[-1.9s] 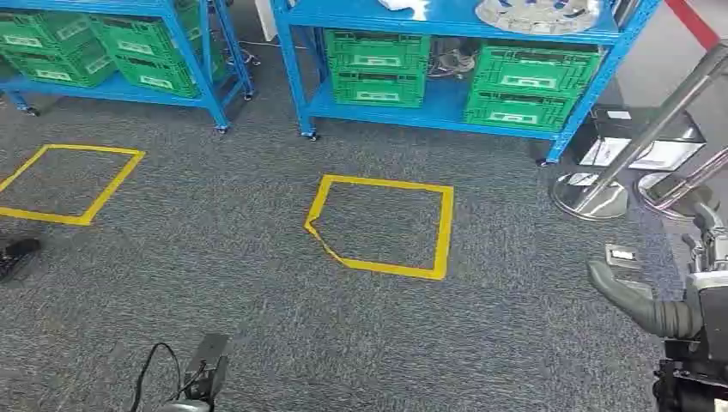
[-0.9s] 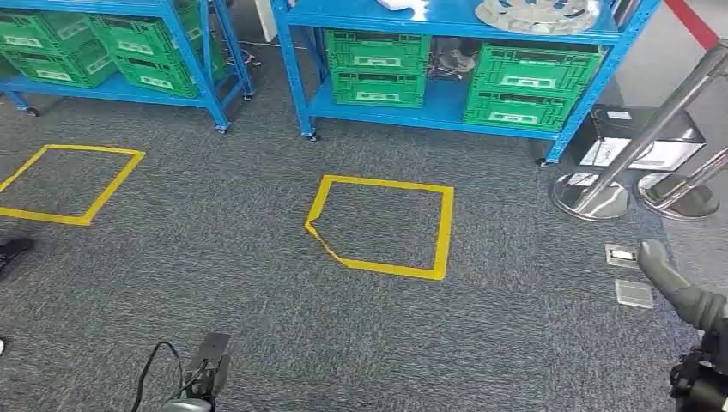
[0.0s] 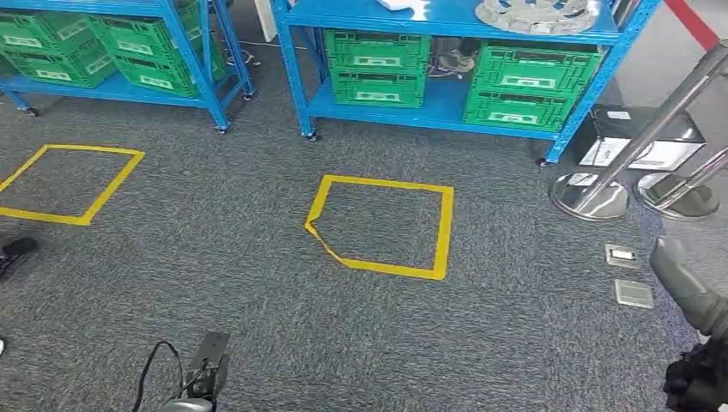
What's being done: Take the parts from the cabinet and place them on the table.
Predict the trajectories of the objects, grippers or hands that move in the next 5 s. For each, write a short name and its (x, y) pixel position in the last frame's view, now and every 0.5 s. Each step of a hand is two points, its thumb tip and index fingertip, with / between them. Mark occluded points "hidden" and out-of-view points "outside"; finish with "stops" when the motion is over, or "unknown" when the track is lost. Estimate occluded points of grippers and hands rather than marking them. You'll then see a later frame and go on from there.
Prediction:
grey wheel hubcap: (537, 9) (537, 9) (537, 9) (538, 10) (544, 12) (531, 9) (531, 14) (537, 22) (531, 24) (536, 31) (550, 39)
right robot hand: (662, 240)/(726, 211) (663, 235)/(726, 209) (646, 244)/(726, 219) (638, 249)/(726, 232) (634, 256)/(725, 242) (628, 256)/(718, 242) (626, 255)/(714, 242) (629, 255)/(717, 243) (619, 250)/(706, 238) (618, 255)/(706, 243) (621, 259)/(709, 248)

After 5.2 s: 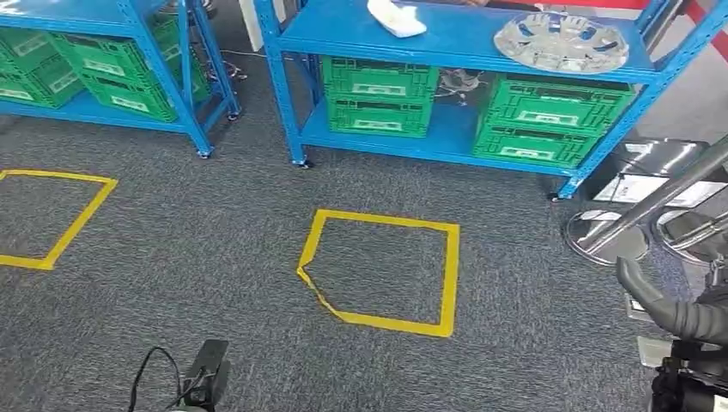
grey wheel hubcap: (561, 43) (559, 50) (556, 57) (551, 62) (548, 71) (550, 79) (546, 85) (542, 91) (549, 104) (551, 117) (548, 127)
right robot hand: (623, 261)/(712, 250) (626, 260)/(715, 246) (628, 260)/(718, 243) (629, 261)/(720, 244) (635, 261)/(723, 240) (652, 270)/(725, 238) (665, 292)/(716, 241) (678, 313)/(707, 244) (679, 318)/(703, 244) stops

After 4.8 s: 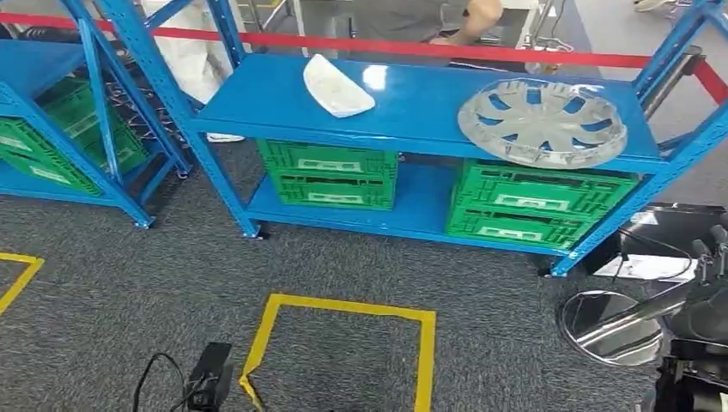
grey wheel hubcap: (543, 123) (555, 134) (549, 149) (568, 170) (553, 179) (560, 192) (563, 197) stops
right robot hand: (673, 316)/(698, 242) (679, 316)/(704, 240) (682, 313)/(720, 222) (682, 319)/(721, 233) (685, 318)/(721, 239) (686, 318)/(715, 241) (685, 318)/(707, 244) (658, 297)/(711, 241) (629, 275)/(723, 237) (645, 285)/(725, 234) (641, 279)/(711, 223)

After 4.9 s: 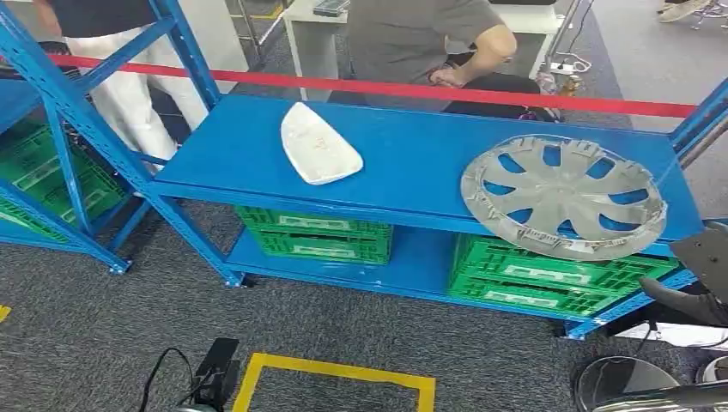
grey wheel hubcap: (563, 197) (563, 197) (565, 197) (567, 197) (568, 197) (568, 197) (571, 198) (581, 200) (598, 201) (612, 201) (617, 201)
right robot hand: (643, 281)/(714, 224) (636, 272)/(696, 219) (604, 268)/(633, 212) (572, 263)/(569, 206) (550, 265)/(535, 209) (542, 275)/(526, 223) (556, 284)/(538, 234) (584, 291)/(567, 240) (618, 298)/(604, 244) (655, 301)/(647, 244) (683, 290)/(685, 229)

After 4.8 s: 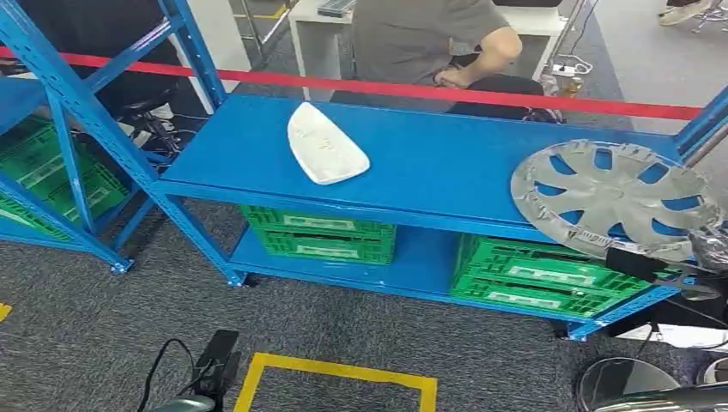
right robot hand: (685, 294)/(689, 233) (681, 284)/(679, 222) (678, 275)/(669, 211) (673, 273)/(663, 211) (670, 275)/(663, 216) (679, 283)/(685, 223) (690, 278)/(702, 218) (681, 268)/(683, 208) (651, 262)/(639, 200) (617, 259)/(599, 197) (616, 268)/(605, 210)

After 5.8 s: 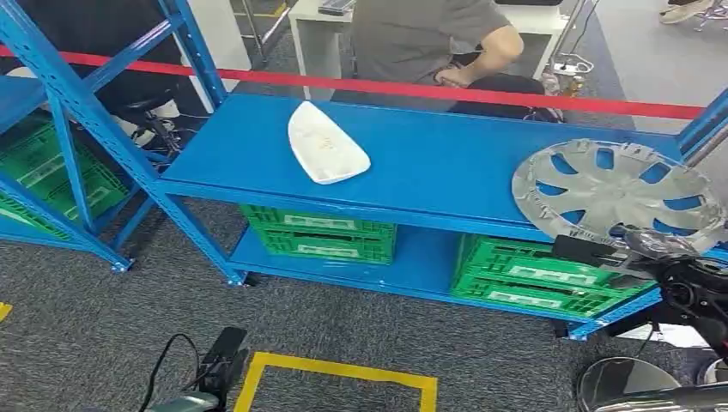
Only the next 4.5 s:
right robot hand: (613, 282)/(614, 230) (626, 285)/(631, 232) (639, 284)/(644, 229) (644, 279)/(646, 224) (638, 276)/(638, 220) (630, 275)/(629, 220) (626, 274)/(624, 226) (620, 270)/(614, 238) (626, 273)/(625, 231) (631, 276)/(635, 223)

